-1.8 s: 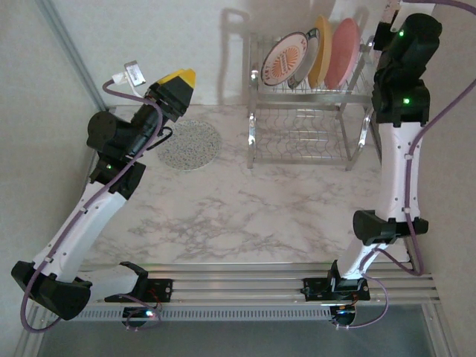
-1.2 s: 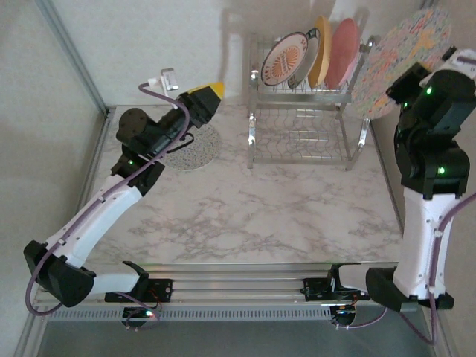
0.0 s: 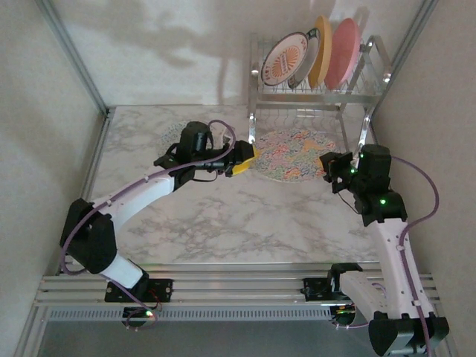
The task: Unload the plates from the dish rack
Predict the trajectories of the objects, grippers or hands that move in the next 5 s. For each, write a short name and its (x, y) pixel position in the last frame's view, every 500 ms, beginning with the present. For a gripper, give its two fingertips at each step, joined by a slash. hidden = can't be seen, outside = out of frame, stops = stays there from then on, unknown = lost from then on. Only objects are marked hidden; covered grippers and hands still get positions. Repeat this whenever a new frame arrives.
multicoloured floral plate: (295, 155) (277, 156) (260, 157) (234, 154) (203, 150) (185, 146) stops
robot's left gripper: (249, 165)/(258, 156) (257, 158)/(257, 158) (246, 157)/(246, 157) (179, 161)/(179, 160) (165, 169)/(165, 169) (167, 159)/(167, 158) (169, 155)/(170, 154) (169, 156)/(172, 146) (166, 157)/(173, 144) (164, 164)/(174, 149) (163, 163)/(176, 146)
robot's right gripper: (319, 158)/(319, 160) (313, 158)/(313, 159) (312, 150)/(320, 164) (270, 171)/(287, 166) (236, 174)/(253, 157) (234, 170)/(253, 151) (234, 168)/(255, 150) (235, 165)/(256, 147) (235, 164)/(256, 147) (236, 161)/(258, 144) (262, 117)/(292, 107)

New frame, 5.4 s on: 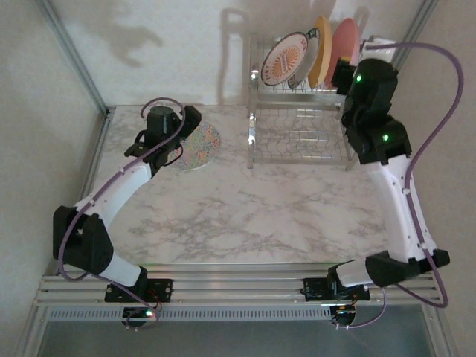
pink plate: (342, 54) (342, 54) (342, 54) hidden hidden hidden hidden hidden hidden (387, 49) (324, 106)
robot's left gripper: (179, 132)/(194, 114) (197, 111)/(213, 100) (195, 108)/(210, 99) (196, 109)/(211, 100) (196, 109)/(211, 100) (196, 109)/(211, 100) (196, 109)/(211, 100) (196, 109)/(211, 101) (200, 108)/(214, 100) (235, 99)/(248, 96) (265, 109)/(280, 109)
robot's right gripper: (349, 61)/(380, 68) (344, 42)/(369, 46) (350, 40)/(366, 43) (356, 45)/(363, 46) (357, 45)/(361, 45) (353, 40)/(357, 39) (353, 26)/(356, 26) (361, 13)/(364, 13) (388, 7)/(391, 7) (420, 58)/(423, 60) (358, 113)/(360, 114)

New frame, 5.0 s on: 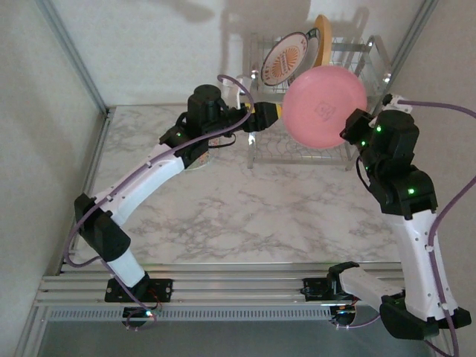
pink plate: (324, 106) (303, 112) (286, 124) (255, 163) (227, 198) (221, 198) stops
robot's left gripper: (265, 109)/(281, 110) (269, 113)/(276, 114) (262, 118)/(263, 118) (219, 166)/(220, 166) (202, 199)/(203, 199) (197, 200)/(198, 200) (192, 204)/(200, 200) (188, 192)/(203, 185) (185, 152)/(200, 142) (185, 147)/(199, 136) (185, 145)/(199, 134)
robot's right gripper: (357, 113)/(359, 114) (334, 114)/(336, 115) (319, 109)/(337, 118) (298, 124)/(321, 126) (258, 170)/(279, 160) (253, 172)/(274, 161) (265, 138)/(292, 129) (283, 80)/(316, 73) (302, 32)/(331, 26) (318, 19)/(345, 17) (323, 22)/(344, 20)

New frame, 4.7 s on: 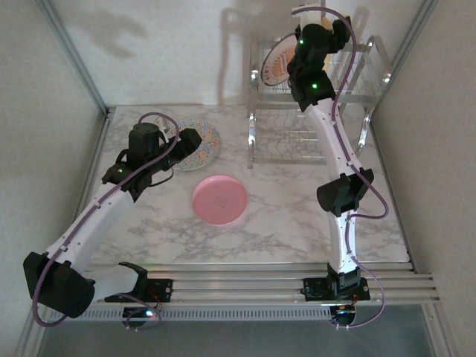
yellow plate: (320, 52) (320, 52) (320, 52) (320, 51) (320, 49) (321, 45) (323, 38) (325, 34) (329, 30) (345, 27) (365, 45)
robot's left gripper: (184, 147)/(199, 136) (186, 141)/(199, 130) (188, 109)/(195, 102) (190, 107)/(196, 100) (191, 108)/(198, 101) (192, 108)/(198, 101) (193, 108)/(199, 101) (193, 108)/(199, 102) (195, 98)/(198, 92) (198, 94)/(200, 88) (221, 94)/(226, 89)
robot's right gripper: (320, 21)/(345, 18) (324, 24)/(342, 22) (325, 28)/(338, 26) (330, 26)/(337, 25) (333, 25)/(336, 24) (334, 21)/(337, 21) (339, 15)/(341, 14) (343, 10)/(346, 9) (348, 8)/(350, 7) (365, 2)/(367, 1) (408, 13)/(411, 13)

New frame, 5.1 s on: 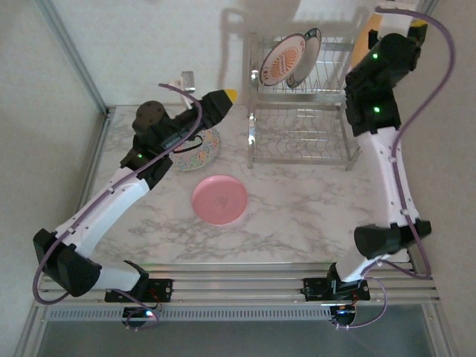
yellow plate: (370, 49) (366, 106) (317, 136) (291, 148) (266, 154) (230, 182) (220, 196) stops
robot's left gripper: (229, 98)/(236, 93) (257, 120)/(269, 119) (259, 136)/(274, 136) (263, 145)/(267, 145) (245, 150)/(246, 150) (201, 181)/(202, 181) (191, 200)/(192, 199) (193, 198)/(194, 198) (194, 198)/(196, 197) (191, 193)/(202, 188) (184, 188)/(204, 180)
robot's right gripper: (418, 22)/(421, 23) (406, 101)/(409, 103) (338, 143)/(340, 144) (320, 142)/(322, 143) (302, 138)/(318, 144) (283, 152)/(302, 151) (275, 157)/(294, 155) (269, 160)/(286, 157) (269, 160)/(285, 157) (270, 158)/(287, 156) (302, 122)/(326, 123)

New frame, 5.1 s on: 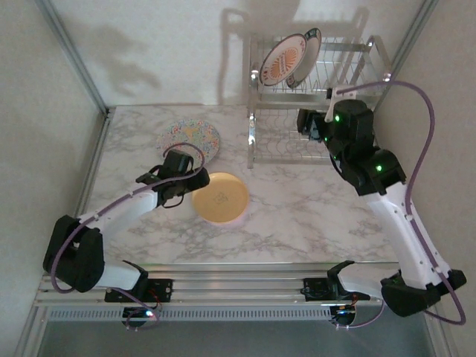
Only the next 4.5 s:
white plate with dark green lettered rim: (303, 58) (303, 58) (303, 58) (304, 58) (304, 58) (307, 55) (309, 52) (318, 44) (338, 37) (352, 61)
robot's left gripper: (183, 184)/(203, 177) (186, 131)/(204, 123) (192, 111)/(207, 105) (192, 102)/(207, 97) (193, 102)/(208, 97) (193, 102)/(208, 97) (194, 102)/(208, 97) (196, 96)/(208, 91) (194, 75)/(202, 72) (237, 85)/(248, 82)
robot's right gripper: (306, 111)/(331, 113) (317, 62)/(339, 69) (315, 49)/(330, 55) (316, 51)/(328, 55) (315, 52)/(323, 55) (319, 52)/(321, 52) (318, 47)/(320, 47) (327, 39)/(329, 40) (352, 24)/(354, 24) (374, 50)/(376, 51)

